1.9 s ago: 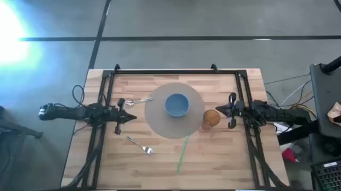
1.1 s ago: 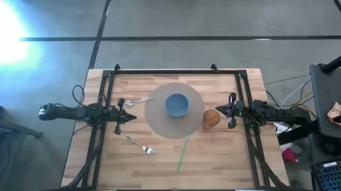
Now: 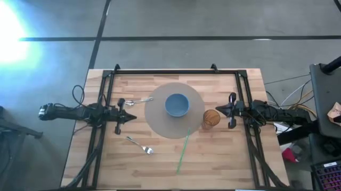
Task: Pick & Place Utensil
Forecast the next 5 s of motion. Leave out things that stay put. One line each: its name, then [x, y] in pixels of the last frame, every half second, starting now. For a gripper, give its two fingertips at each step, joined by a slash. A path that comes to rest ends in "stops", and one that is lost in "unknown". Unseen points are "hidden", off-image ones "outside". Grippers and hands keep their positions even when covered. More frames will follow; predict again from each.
robot's left gripper: [136, 119]/[136, 119] [136, 119]/[136, 119] [136, 118]/[136, 119] [136, 118]/[136, 119] [136, 119]/[136, 119] [136, 118]/[136, 119] [136, 118]/[136, 118] [136, 117]/[136, 117] [136, 116]/[136, 116] [134, 109]/[134, 109] [134, 106]/[134, 106]
robot's right gripper: [216, 108]/[216, 108] [216, 108]/[216, 108] [216, 108]/[216, 108] [216, 108]/[216, 108] [216, 108]/[216, 108] [216, 108]/[216, 108] [216, 108]/[216, 108] [222, 100]/[222, 100] [228, 92]/[228, 89] [225, 87]/[227, 82] [224, 90]/[227, 85]

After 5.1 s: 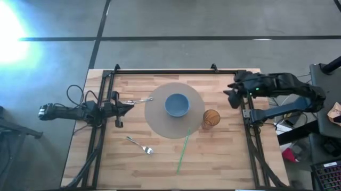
amber plastic cup: [211, 119] [211, 119] [211, 119] [211, 119] [211, 119] [210, 119] [208, 115] [206, 109] [205, 77] [206, 57] [207, 73]
robot's right gripper: [223, 93]/[227, 88] [215, 107]/[219, 102] [213, 112]/[216, 107] [213, 114]/[216, 109] [214, 115]/[217, 110] [215, 116]/[217, 113] [216, 116]/[216, 116] [213, 102]/[213, 102] [215, 71]/[215, 71] [216, 55]/[216, 55] [212, 67]/[212, 67]

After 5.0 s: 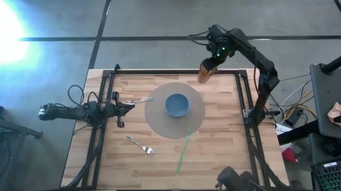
amber plastic cup: [207, 73] [206, 80] [203, 81] [203, 82] [203, 82] [202, 80] stops
robot's left gripper: [135, 107]/[135, 107] [135, 107]/[135, 107] [135, 107]/[135, 107] [135, 107]/[135, 107] [135, 107]/[135, 107] [135, 107]/[135, 107] [135, 107]/[135, 107] [135, 106]/[135, 106] [131, 100]/[133, 106] [135, 100]/[136, 106] [149, 101]/[150, 107]
robot's right gripper: [212, 67]/[212, 67] [210, 74]/[210, 74] [207, 75]/[207, 75] [208, 76]/[208, 76] [208, 75]/[208, 75] [207, 75]/[208, 74] [207, 75]/[210, 72] [210, 69]/[214, 66] [213, 69]/[216, 65] [205, 83]/[207, 78] [205, 96]/[206, 91]

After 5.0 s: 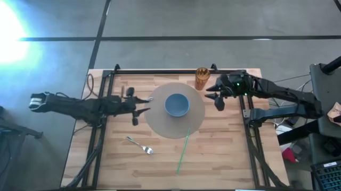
blue bowl: [177, 105] [177, 105] [177, 105] [177, 105] [177, 105] [177, 105] [177, 105] [176, 104] [174, 104] [175, 108] [173, 113]
robot's left gripper: [149, 101]/[150, 107] [159, 100]/[159, 106] [166, 103]/[165, 109] [172, 107]/[170, 112] [173, 110]/[171, 115] [173, 112]/[171, 117] [172, 112]/[171, 116] [171, 114]/[171, 114] [171, 114]/[171, 115] [170, 121]/[170, 121] [169, 124]/[169, 125]
robot's right gripper: [205, 96]/[206, 91] [204, 101]/[205, 96] [202, 102]/[202, 98] [201, 104]/[202, 100] stops

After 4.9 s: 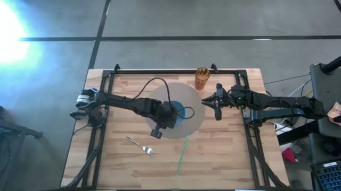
robot's left gripper: [169, 124]/[169, 125] [170, 124]/[170, 124] [169, 123]/[169, 123] [170, 123]/[170, 123] [170, 124]/[170, 124] [171, 123]/[170, 125] [171, 120]/[169, 126] [169, 117]/[167, 124] [163, 106]/[161, 113] [149, 96]/[149, 103] [141, 94]/[142, 100]

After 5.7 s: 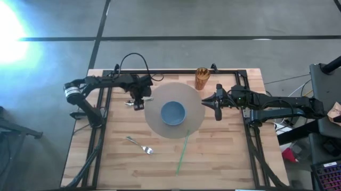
metal spoon: [138, 101] [138, 101] [138, 101] [139, 101] [138, 100] [138, 98] [144, 89] [156, 88] [159, 88] [158, 89] [157, 90]
robot's left gripper: [141, 97]/[142, 103] [139, 99]/[140, 104] [140, 99]/[141, 104] [140, 101]/[140, 102] [140, 101]/[140, 102] [140, 98]/[140, 98] [145, 89]/[145, 89] [156, 86]/[156, 86] [160, 86]/[161, 86] [158, 87]/[158, 87] [157, 88]/[157, 88]
robot's right gripper: [201, 103]/[202, 101] [201, 103]/[202, 101] [201, 104]/[202, 101] [201, 103]/[202, 101] [201, 103]/[202, 101] [201, 103]/[202, 101] [201, 103]/[201, 101] [201, 102]/[201, 100] [200, 104]/[200, 101] [190, 104]/[190, 102] [176, 100]/[176, 96]

